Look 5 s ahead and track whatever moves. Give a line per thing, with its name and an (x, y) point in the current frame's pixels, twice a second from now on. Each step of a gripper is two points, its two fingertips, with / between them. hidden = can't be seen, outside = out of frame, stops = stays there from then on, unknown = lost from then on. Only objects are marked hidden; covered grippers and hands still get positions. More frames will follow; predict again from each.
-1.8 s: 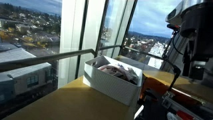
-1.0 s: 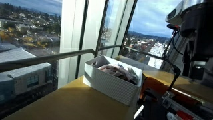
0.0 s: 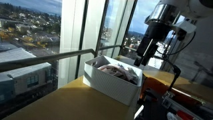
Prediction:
pale pink garment: (115, 72) (115, 72) (115, 72) (115, 73) (115, 75) (116, 75) (116, 71) (118, 58) (107, 76) (96, 94) (94, 106)
gripper: (143, 65)/(137, 66) (129, 61)/(121, 62) (122, 64)/(114, 66) (117, 72)/(108, 74) (116, 81)/(108, 83) (116, 81)/(113, 82) (119, 74)/(119, 74) (122, 48)/(122, 48) (122, 38)/(122, 38) (106, 78)/(106, 78) (99, 93)/(98, 94)

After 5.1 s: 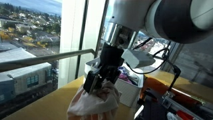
pale pink garment: (94, 107) (89, 114) stops
blue checkered garment: (114, 71) (114, 71) (114, 71) (114, 71) (113, 73) (113, 73) (113, 71) (115, 63) (119, 42) (122, 41) (117, 63)
gripper: (100, 93)/(98, 94) (106, 74)/(95, 76) (120, 60)/(108, 59) (122, 65)/(112, 66) (119, 76)/(110, 76) (116, 81)/(109, 81) (115, 75)/(113, 75) (120, 59)/(118, 58) (123, 28)/(122, 27) (126, 19)/(124, 16) (117, 53)/(114, 53)

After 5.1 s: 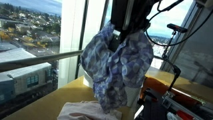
blue checkered garment: (116, 66) (94, 60) (75, 49) (84, 71) (92, 94) (90, 107) (88, 109) (85, 109) stops
gripper: (116, 52)/(113, 51) (109, 5)/outside outside (89, 44)/(84, 42) (102, 76)/(99, 76) (107, 82)/(96, 85) (116, 63)/(99, 62) (124, 63)/(112, 63) (128, 75)/(117, 75) (128, 83)/(118, 84) (127, 88)/(118, 90)

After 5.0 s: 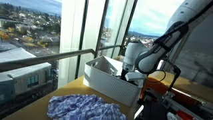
magenta garment: hidden hidden (122, 81) (120, 75) (114, 76) (108, 76) (102, 92) (97, 107) stops
brown plush toy: hidden hidden hidden (112, 74) hidden hidden hidden (79, 93) stops
gripper: (127, 88)/(118, 90) (123, 89)/(119, 89) (122, 85)/(119, 85) (121, 64)/(118, 64) (120, 36)/(117, 35) (116, 34)/(112, 31) (110, 70)/(105, 70) (111, 78)/(102, 81) (119, 60)/(104, 59) (130, 64)/(119, 64) (136, 76)/(126, 77)

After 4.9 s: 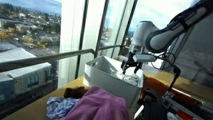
white plastic basket: (113, 81) (116, 82) stops
magenta garment: (97, 108) (97, 108) (97, 108) (97, 108) (97, 108) (97, 108) (97, 108) (97, 110) (97, 111) (97, 112) (97, 113)
white towel: (128, 79) (129, 81) (130, 83) (129, 82) (125, 78) (119, 67) (111, 54) (103, 45) (97, 46) (94, 75) (91, 101)
gripper: (134, 73)/(124, 74) (138, 81)/(128, 82) (137, 83)/(129, 84) (134, 84)/(130, 85) (130, 79)/(128, 80) (127, 62)/(125, 62) (124, 44)/(121, 43) (123, 27)/(119, 25) (125, 18)/(120, 14) (116, 53)/(111, 53) (111, 100)/(106, 103)

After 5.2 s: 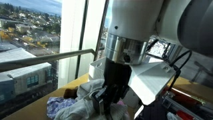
magenta garment: (96, 114) (94, 114) (94, 113) (94, 113) (94, 113) (93, 114) (93, 114) (93, 114) (93, 113) (93, 112) (93, 111)
white towel: (91, 105) (92, 105) (91, 103) (92, 102) (92, 102) (91, 104) (91, 105) (92, 101) (97, 83) (103, 70) (109, 71)
gripper: (111, 108)/(106, 111) (108, 110)/(104, 113) (108, 86)/(96, 91) (119, 47)/(100, 45) (115, 59)/(94, 60) (107, 94)/(86, 106) (106, 111)/outside (98, 110)/(90, 116) (99, 79)/(96, 80) (115, 52)/(112, 52) (123, 62)/(121, 62)

